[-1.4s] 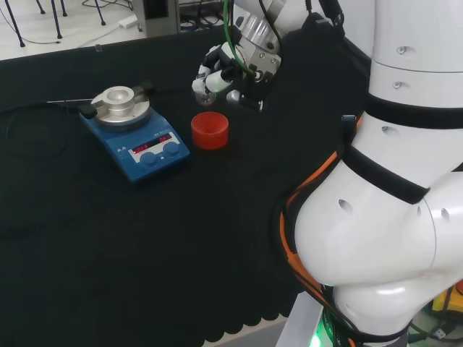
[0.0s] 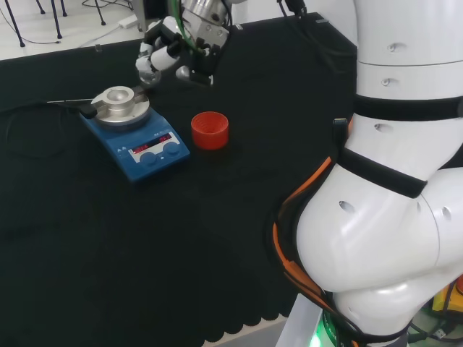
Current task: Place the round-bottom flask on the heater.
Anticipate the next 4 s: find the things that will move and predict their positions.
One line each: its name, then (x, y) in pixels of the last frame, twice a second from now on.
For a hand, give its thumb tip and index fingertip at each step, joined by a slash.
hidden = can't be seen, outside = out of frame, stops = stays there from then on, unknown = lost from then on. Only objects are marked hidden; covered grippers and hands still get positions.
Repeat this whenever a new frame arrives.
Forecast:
clear glass round-bottom flask: (148, 72) (130, 74) (112, 75) (115, 79) (117, 82) (116, 84) (115, 87) stops
five-fingered robot hand: (155, 63)/(143, 60) (137, 64)/(125, 61) (119, 64)/(107, 62) (122, 67)/(111, 66) (124, 70)/(113, 69) (123, 73)/(112, 71) (122, 76)/(111, 74) (122, 80)/(111, 77) (122, 78)/(108, 65)

